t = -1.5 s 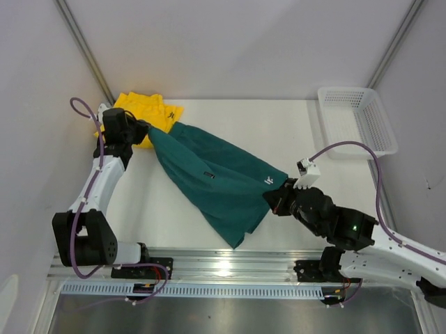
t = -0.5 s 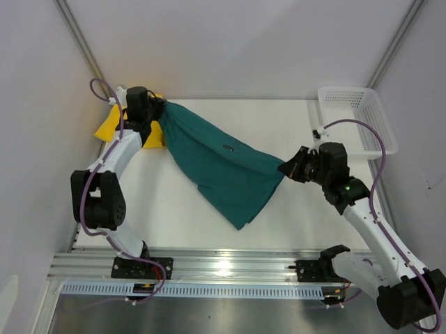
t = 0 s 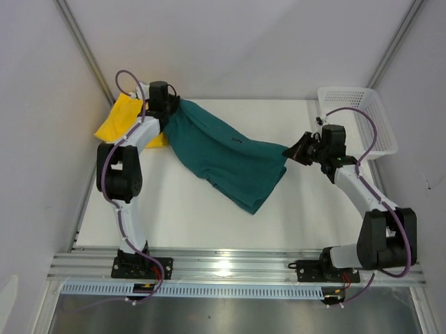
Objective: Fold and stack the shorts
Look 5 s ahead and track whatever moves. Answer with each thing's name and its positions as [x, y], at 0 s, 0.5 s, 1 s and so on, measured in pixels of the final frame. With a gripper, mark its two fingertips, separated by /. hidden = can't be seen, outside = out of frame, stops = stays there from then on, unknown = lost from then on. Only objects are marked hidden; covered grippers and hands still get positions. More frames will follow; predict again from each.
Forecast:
green shorts: [225, 154] [225, 155] [224, 155] [224, 155] [224, 155] [227, 156] [244, 165] [257, 173] [257, 172] [256, 172] [252, 171]
robot's left gripper: [178, 99]/[178, 99] [179, 105]/[188, 87] [166, 98]/[180, 82] [158, 133]/[175, 118] [150, 146]/[167, 132] [152, 153]/[170, 140] [156, 155]/[174, 142] [167, 164]/[183, 151] [180, 163]/[192, 149] [186, 158]/[194, 144] [191, 155]/[197, 141]
robot's right gripper: [284, 153]/[284, 153] [285, 159]/[287, 160] [284, 159]/[298, 170] [257, 188]/[272, 200] [255, 191]/[267, 202] [260, 198]/[260, 198] [300, 195]/[300, 195] [304, 183]/[318, 195] [268, 168]/[282, 174] [243, 166]/[256, 171] [224, 161]/[236, 166]

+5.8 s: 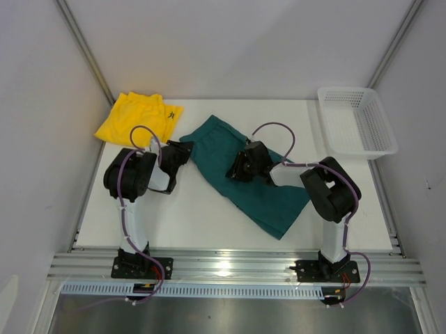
green shorts: [247, 177] [247, 182] [245, 178] [241, 178] [240, 180] [239, 183] [244, 182] [249, 180] stops
robot's left gripper: [190, 146]/[192, 142] [191, 143]/[191, 143] [194, 149]/[194, 149] [181, 163]/[181, 163] [177, 176]/[177, 176] [164, 194]/[179, 182] [159, 204]/[172, 189] [166, 195]/[179, 183] [170, 196]/[183, 184] [176, 188]/[184, 178] [182, 183]/[182, 183]
robot's right gripper: [227, 176]/[232, 177] [230, 181]/[233, 182] [226, 180]/[230, 181] [226, 186]/[230, 187] [236, 185]/[242, 186] [241, 190]/[245, 191] [249, 188]/[253, 189] [253, 187]/[257, 188] stops

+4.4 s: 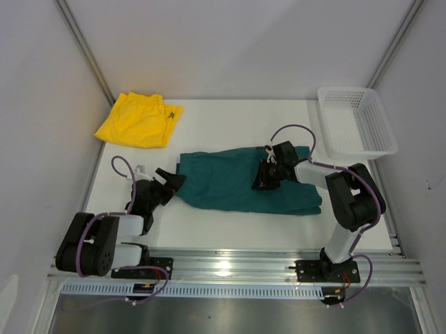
green shorts: [249, 180] [248, 182] [243, 182] [231, 185] [226, 193] [232, 194] [240, 192] [242, 193] [247, 194] [252, 196] [252, 197]
robot's left gripper: [174, 189]/[184, 176] [181, 185]/[182, 184] [179, 174]/[179, 174] [181, 159]/[181, 159] [210, 162]/[210, 162] [218, 167]/[218, 167] [213, 164]/[213, 164] [213, 164]/[213, 164] [233, 168]/[233, 168] [261, 181]/[261, 181] [275, 193]/[276, 194]
robot's right gripper: [254, 188]/[258, 188] [253, 188]/[257, 189] [244, 191]/[248, 191] [220, 193]/[223, 194] [202, 199]/[205, 200] [197, 196]/[205, 199] [222, 190]/[227, 193] [250, 184]/[255, 187] [280, 195]/[285, 197] [284, 204]/[288, 206] [291, 197]/[295, 199]

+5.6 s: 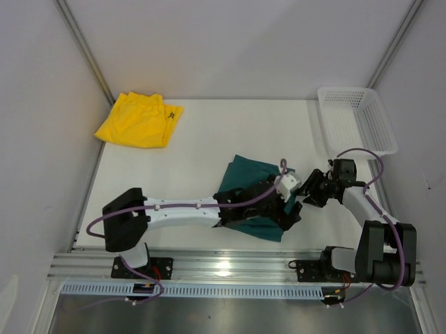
green shorts: [254, 198] [254, 198] [254, 198] [255, 199] [257, 202] [257, 202] [257, 202] [257, 202] [257, 202] [258, 201] [265, 192]
robot's left gripper: [283, 198]/[299, 217] [246, 176]/[266, 186] [252, 199]/[266, 209] [257, 217]/[266, 224] [259, 225]/[268, 233] [231, 182]/[248, 188] [225, 161]/[244, 168] [229, 154]/[245, 162] stops
robot's right gripper: [295, 193]/[303, 199] [294, 184]/[300, 189] [268, 171]/[269, 172] [263, 180]/[263, 180] [261, 178]/[261, 178] [261, 168]/[272, 174] [252, 213]/[269, 227] [254, 229]/[273, 245] [255, 227]/[271, 243] [261, 219]/[271, 235] [287, 209]/[287, 209]

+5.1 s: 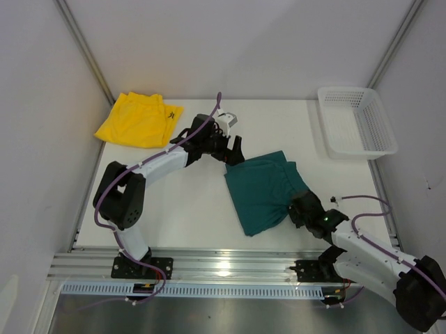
green shorts: [266, 191] [259, 178] [256, 185] [255, 187] [255, 188] [252, 190] [247, 193] stops
robot's left gripper: [228, 151]/[244, 160] [228, 150]/[244, 159] [236, 139]/[251, 149] [240, 163]/[252, 171] [238, 164]/[249, 171] [232, 175]/[232, 175] [207, 187]/[226, 185] [202, 183]/[222, 180] [211, 181]/[230, 178] [219, 182]/[234, 181] [224, 186]/[227, 186]
robot's right gripper: [289, 208]/[289, 208] [284, 194]/[284, 194] [286, 199]/[286, 199] [285, 201]/[285, 201] [285, 201]/[285, 201] [284, 196]/[284, 196] [263, 180]/[283, 184] [269, 186]/[287, 191] [271, 195]/[286, 200] [277, 199]/[281, 200] [280, 199]/[280, 199]

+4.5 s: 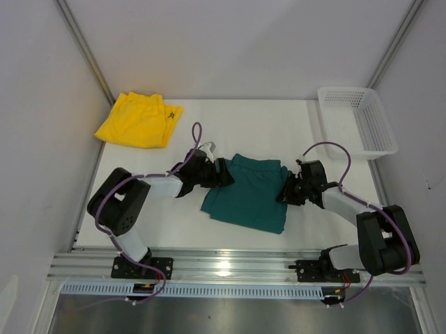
green shorts: [247, 193] [250, 194] [234, 170] [216, 143] [188, 116] [167, 101] [159, 105] [155, 103] [152, 104] [149, 109] [146, 114]
robot's left gripper: [219, 182]/[233, 181] [224, 186]/[227, 186] [225, 169]/[225, 169] [200, 126]/[200, 126] [177, 98]/[177, 98] [146, 88]/[146, 88] [141, 90]/[141, 90] [138, 89]/[138, 89] [131, 82]/[131, 82] [131, 88]/[131, 88] [121, 103]/[121, 103]
robot's right gripper: [277, 199]/[281, 200] [280, 199]/[280, 199] [271, 192]/[271, 192] [238, 147]/[238, 147] [204, 122]/[204, 122] [188, 115]/[188, 115] [182, 119]/[182, 119] [180, 115]/[180, 115] [176, 110]/[176, 110] [178, 116]/[178, 116] [181, 118]/[186, 130]

